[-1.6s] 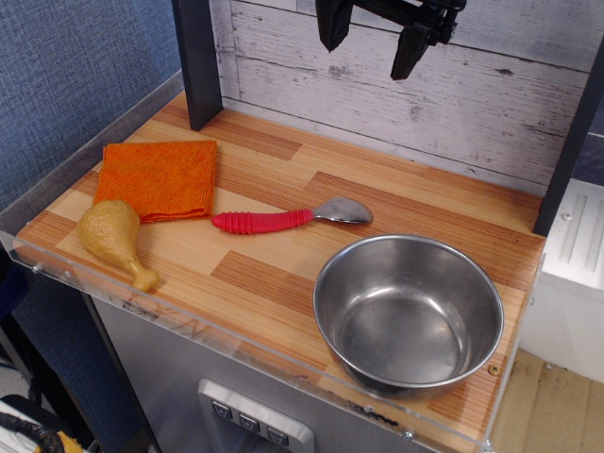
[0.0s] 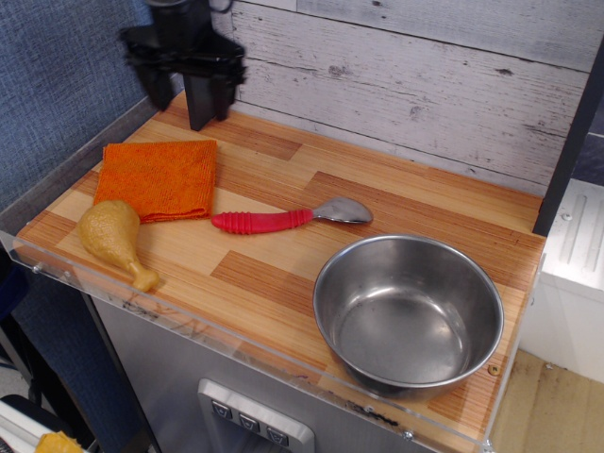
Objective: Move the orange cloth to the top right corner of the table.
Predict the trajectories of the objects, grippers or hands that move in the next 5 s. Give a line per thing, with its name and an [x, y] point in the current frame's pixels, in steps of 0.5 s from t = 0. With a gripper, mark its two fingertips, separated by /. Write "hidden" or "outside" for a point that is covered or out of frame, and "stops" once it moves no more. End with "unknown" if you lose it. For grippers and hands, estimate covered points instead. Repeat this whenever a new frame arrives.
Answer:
orange cloth: [157, 181] [157, 181] [157, 181] [161, 176] [169, 166] [250, 164] [330, 162] [394, 179] [432, 191] [447, 190] [452, 158]
black robot gripper: [161, 109]/[220, 119] [124, 156]/[181, 170] [113, 179]/[168, 197] [122, 185]/[174, 202] [132, 176]/[183, 191] [215, 170]/[264, 189] [298, 164]/[344, 187] [361, 175]/[402, 206] [395, 185]/[431, 222] [408, 171]/[444, 210] [413, 86]/[458, 124]

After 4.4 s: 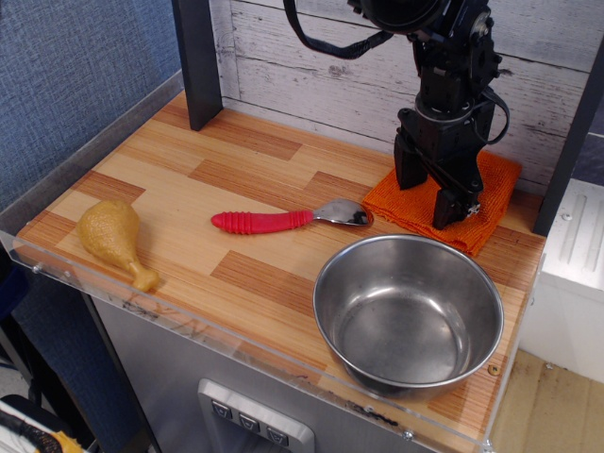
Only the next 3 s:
orange cloth: [445, 196] [451, 164] [450, 210] stops
black robot gripper: [407, 188]/[441, 227] [412, 103]/[455, 141] [417, 35]/[466, 71] outside [340, 0]/[400, 4] [321, 0]/[383, 8] [321, 0]/[383, 8]

